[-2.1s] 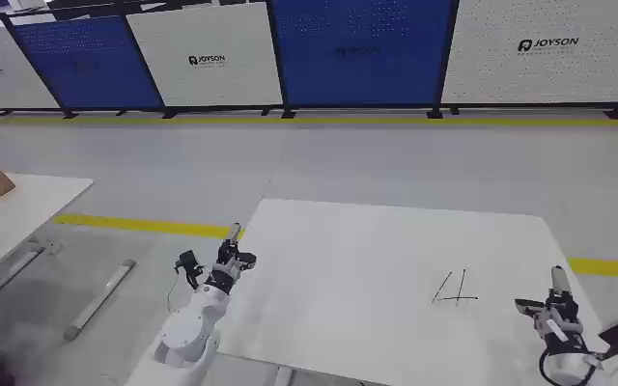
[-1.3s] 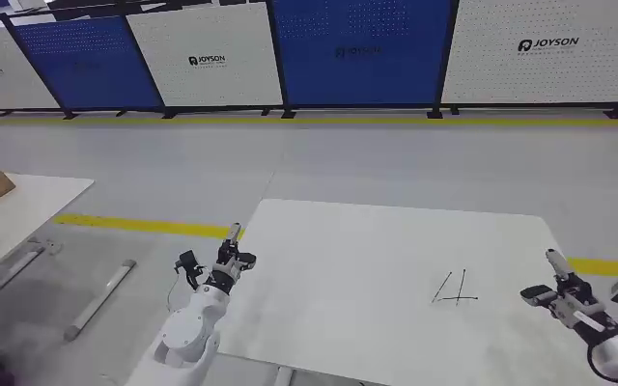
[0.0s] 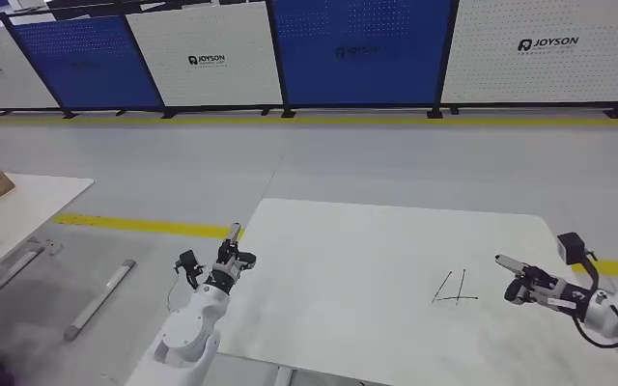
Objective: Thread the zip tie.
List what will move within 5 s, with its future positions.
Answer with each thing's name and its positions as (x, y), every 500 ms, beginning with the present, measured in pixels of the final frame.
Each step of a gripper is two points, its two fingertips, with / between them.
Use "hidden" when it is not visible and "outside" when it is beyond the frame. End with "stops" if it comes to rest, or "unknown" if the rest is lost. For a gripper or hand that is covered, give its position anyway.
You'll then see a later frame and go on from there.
robot's right gripper: (496, 257)/(505, 289) (505, 265)/(515, 293) (480, 279)/(502, 305) (477, 281)/(499, 306) (475, 284)/(487, 309) (468, 286)/(480, 310) (469, 281)/(479, 308) (474, 283)/(483, 310) (468, 287)/(476, 307) (467, 289)/(474, 305) (468, 293)/(470, 299)

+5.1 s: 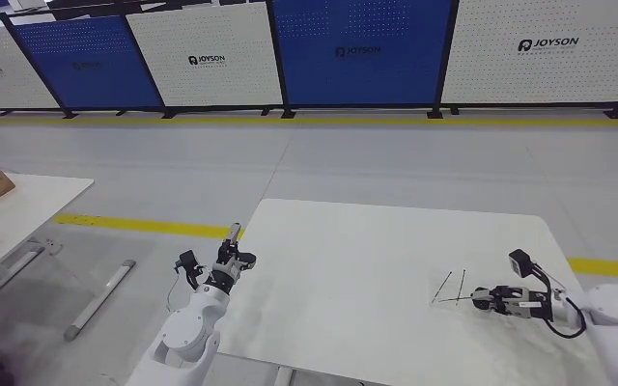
black zip tie: (460, 298) (467, 285) (476, 272) (445, 268) (438, 267) (438, 267) (422, 271) (402, 276) (384, 279) (376, 275) (368, 271)
robot's left gripper: (249, 252)/(236, 220) (249, 252)/(236, 220) (249, 252)/(236, 220) (249, 252)/(236, 220) (249, 252)/(237, 220) (299, 270)/(307, 244) (310, 277)/(315, 251) (338, 289)/(343, 265) (344, 282)/(346, 258) (356, 281)/(358, 256) (357, 269)/(356, 244)
robot's right gripper: (470, 296)/(470, 297) (478, 283)/(478, 283) (490, 272)/(490, 272) (466, 261)/(465, 262) (453, 268)/(453, 268) (453, 268)/(453, 268) (448, 270)/(448, 270) (407, 285)/(406, 285) (392, 276)/(391, 277) (380, 271)/(380, 271) (380, 271)/(380, 271)

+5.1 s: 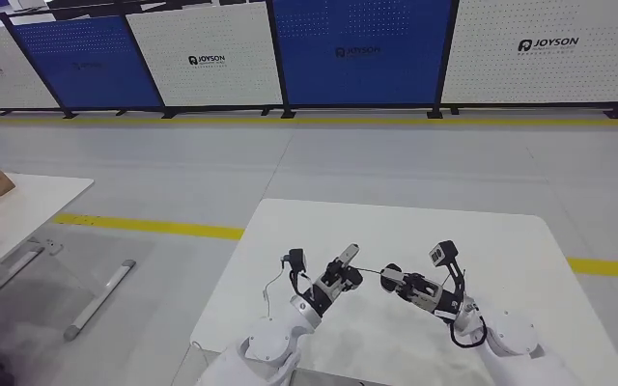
black zip tie: (367, 270) (365, 270) (364, 270) (364, 270) (364, 270) (362, 270) (354, 271) (346, 271) (340, 261) (331, 243) (325, 234)
robot's left gripper: (356, 269)/(355, 243) (357, 269)/(356, 243) (359, 271)/(356, 244) (364, 265)/(364, 255) (368, 266)/(368, 261) (368, 264)/(368, 264) (369, 265)/(369, 265) (349, 264)/(349, 264) (345, 254)/(345, 254) (332, 231)/(332, 230) (332, 230)/(331, 230)
robot's right gripper: (380, 271)/(380, 271) (377, 271)/(377, 272) (377, 271)/(377, 272) (377, 271)/(377, 272) (377, 271)/(377, 272) (377, 271)/(377, 272) (382, 265)/(377, 275) (420, 252)/(400, 275) stops

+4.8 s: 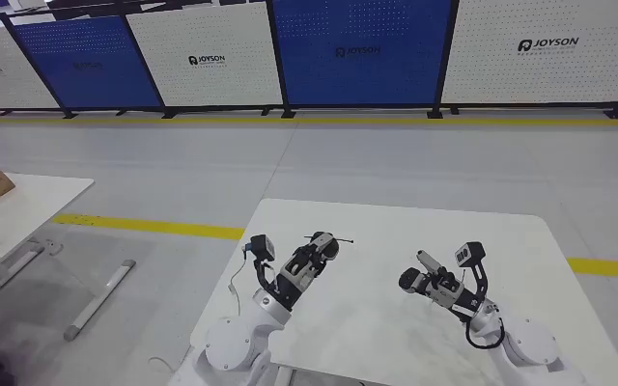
black zip tie: (328, 238) (319, 227) (319, 229) (324, 240) (326, 244) (326, 247) (334, 260) (344, 274) (345, 273) (350, 275) (350, 275)
robot's left gripper: (332, 230)/(331, 230) (327, 222)/(327, 221) (326, 227)/(326, 227) (329, 235)/(329, 234) (334, 246)/(334, 246) (341, 242)/(341, 242) (333, 248)/(333, 248) (344, 263)/(344, 263) (351, 268)/(351, 268) stops
robot's right gripper: (419, 253)/(400, 275) (419, 253)/(400, 275) (419, 253)/(400, 275) (419, 253)/(400, 275) (419, 253)/(400, 275) (419, 253)/(400, 275) (419, 253)/(400, 275) (419, 253)/(400, 275) (419, 253)/(400, 275) (419, 250)/(400, 273) (419, 242)/(430, 261)

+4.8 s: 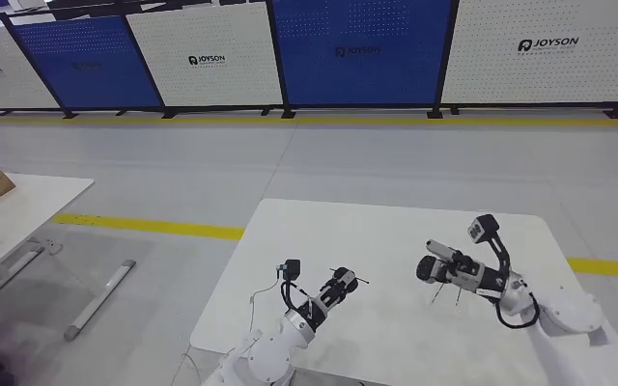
robot's right gripper: (428, 243)/(416, 266) (417, 239)/(436, 258) (426, 246)/(457, 259) (412, 244)/(455, 261) (413, 249)/(457, 263) (423, 262)/(473, 272) (414, 274)/(464, 278) (431, 280)/(453, 284) (435, 283)/(452, 288) (435, 285)/(452, 290) (432, 288)/(451, 293)

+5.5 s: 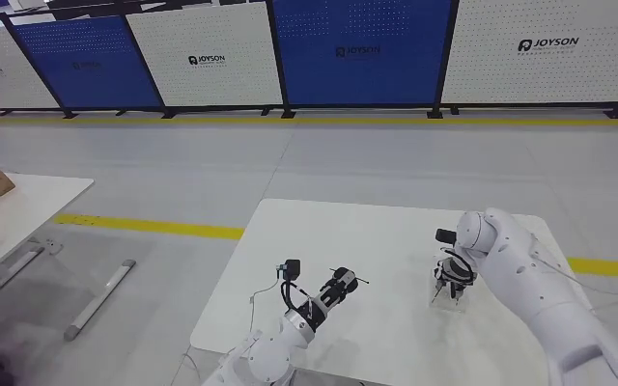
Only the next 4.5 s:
black zip tie: (441, 287) (441, 284) (441, 281) (443, 270) (446, 273) (444, 269) (441, 263) (438, 260) stops
robot's right gripper: (433, 288)/(451, 293) (443, 290)/(444, 290) (438, 281)/(438, 281) (437, 271)/(438, 271) (443, 276)/(443, 276) (436, 266)/(436, 266) (433, 259)/(433, 259) (433, 259)/(433, 259) (433, 259)/(433, 259) (428, 250)/(429, 250)

